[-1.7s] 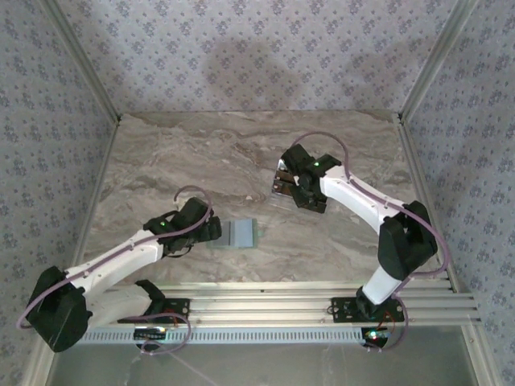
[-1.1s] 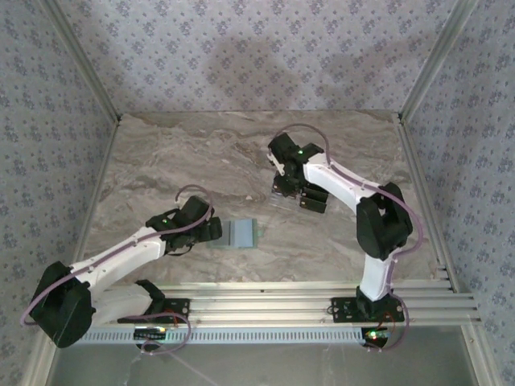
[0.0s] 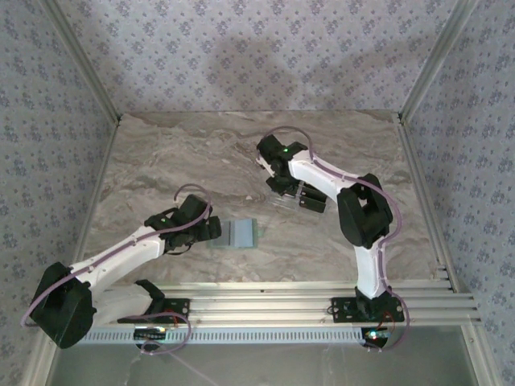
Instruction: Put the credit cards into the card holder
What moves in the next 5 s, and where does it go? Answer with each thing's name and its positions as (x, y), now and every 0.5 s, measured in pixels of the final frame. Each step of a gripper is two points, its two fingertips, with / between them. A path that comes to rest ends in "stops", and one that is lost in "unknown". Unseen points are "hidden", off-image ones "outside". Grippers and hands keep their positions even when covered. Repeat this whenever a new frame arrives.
black credit card: (279, 186) (279, 187) (278, 186) (273, 183) (267, 180) (253, 215) (235, 222) (234, 230) (236, 232) (240, 230) (241, 229)
robot's right gripper: (282, 188)/(289, 183) (284, 189)/(289, 185) (286, 189)/(289, 186) (286, 184)/(286, 183) (275, 177)/(276, 176) (259, 209)/(259, 209) (237, 223)/(238, 223) (236, 230)/(237, 230) (242, 234)/(242, 234) stops

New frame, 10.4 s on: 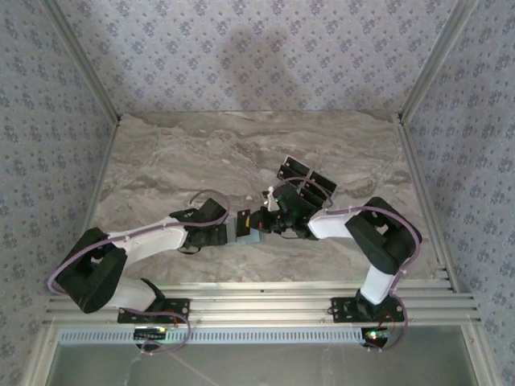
black credit card: (243, 223) (242, 224) (241, 224) (242, 227) (242, 229) (240, 229) (237, 229) (234, 230) stops
robot's left gripper: (190, 238)/(218, 235) (190, 238)/(218, 235) (190, 238)/(218, 235) (190, 238)/(218, 235) (190, 238)/(218, 235) (190, 238)/(218, 235) (190, 238)/(218, 235) (190, 238)/(218, 235) (181, 234)/(210, 229) (179, 237)/(208, 233) (179, 240)/(208, 236)
robot's right gripper: (247, 224)/(248, 224) (247, 225)/(247, 225) (245, 225)/(245, 225) (246, 229)/(246, 229) (246, 230)/(246, 230) (245, 230)/(245, 231) (243, 231)/(243, 231) (238, 231)/(238, 231) (236, 227)/(246, 230) (240, 225)/(242, 225) (241, 228)/(243, 228)

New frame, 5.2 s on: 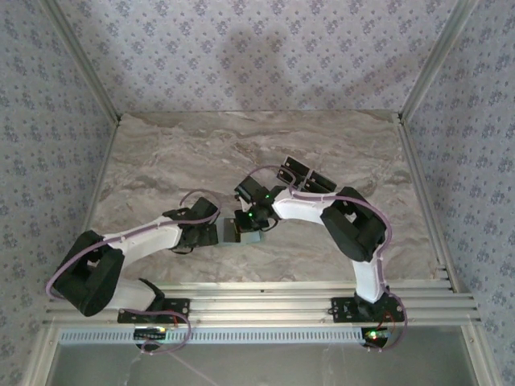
robot's left gripper: (180, 240)/(208, 236) (180, 240)/(209, 236) (178, 239)/(206, 235) (176, 241)/(205, 237) (177, 241)/(205, 237) (177, 241)/(206, 237) (177, 241)/(206, 237) (175, 234)/(204, 229) (177, 229)/(206, 223) (181, 230)/(210, 224) (196, 236)/(225, 233)
robot's right gripper: (239, 230)/(240, 229) (233, 229)/(233, 229) (235, 226)/(236, 226) (239, 230)/(239, 230) (239, 232)/(239, 231) (236, 232)/(237, 232) (234, 233)/(235, 233) (231, 220)/(242, 217) (237, 222)/(248, 219) (239, 226)/(252, 223) (233, 225)/(246, 224)

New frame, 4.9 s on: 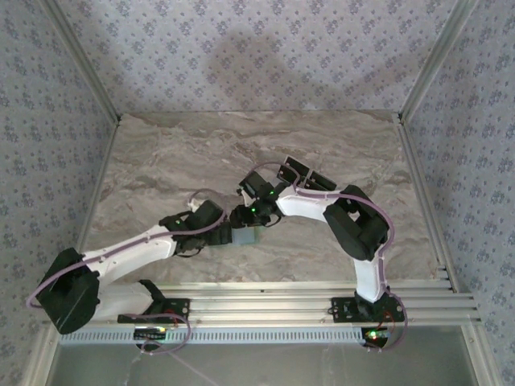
robot's left gripper: (195, 234)/(224, 231) (208, 234)/(236, 234) (210, 234)/(238, 235) (207, 234)/(235, 235) (205, 237)/(234, 237) (205, 237)/(233, 237) (205, 238)/(233, 238) (205, 238)/(233, 239) (204, 238)/(232, 239) (198, 235)/(227, 233) (184, 237)/(212, 231)
robot's right gripper: (234, 225)/(247, 224) (232, 225)/(244, 224) (232, 225)/(244, 224) (232, 225)/(244, 224) (234, 223)/(247, 223) (238, 228)/(250, 228) (236, 228)/(249, 229) (239, 229)/(251, 231) (236, 229)/(248, 232) (231, 227)/(243, 230) (218, 226)/(230, 228)

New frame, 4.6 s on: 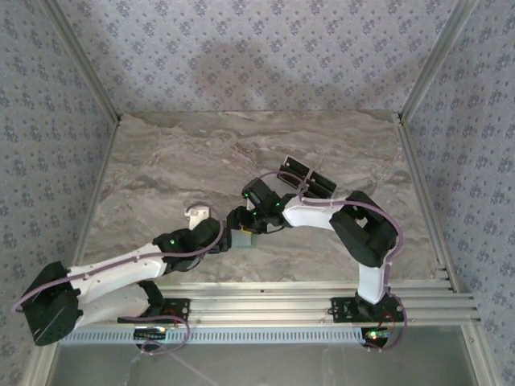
black credit card: hidden hidden hidden (307, 207) (307, 207) (307, 207) (307, 207) (301, 207) (294, 207) stops
robot's left gripper: (195, 235)/(224, 232) (181, 238)/(209, 232) (178, 239)/(206, 232) (180, 240)/(208, 234) (185, 235)/(214, 229) stops
robot's right gripper: (229, 226)/(241, 229) (214, 225)/(226, 228) (204, 223)/(217, 225) (254, 190)/(268, 189) (297, 200)/(307, 195) (305, 208)/(313, 202) (308, 207)/(312, 204) (308, 207)/(312, 204) (303, 212)/(308, 207) (302, 212)/(307, 209) (304, 209)/(304, 209)

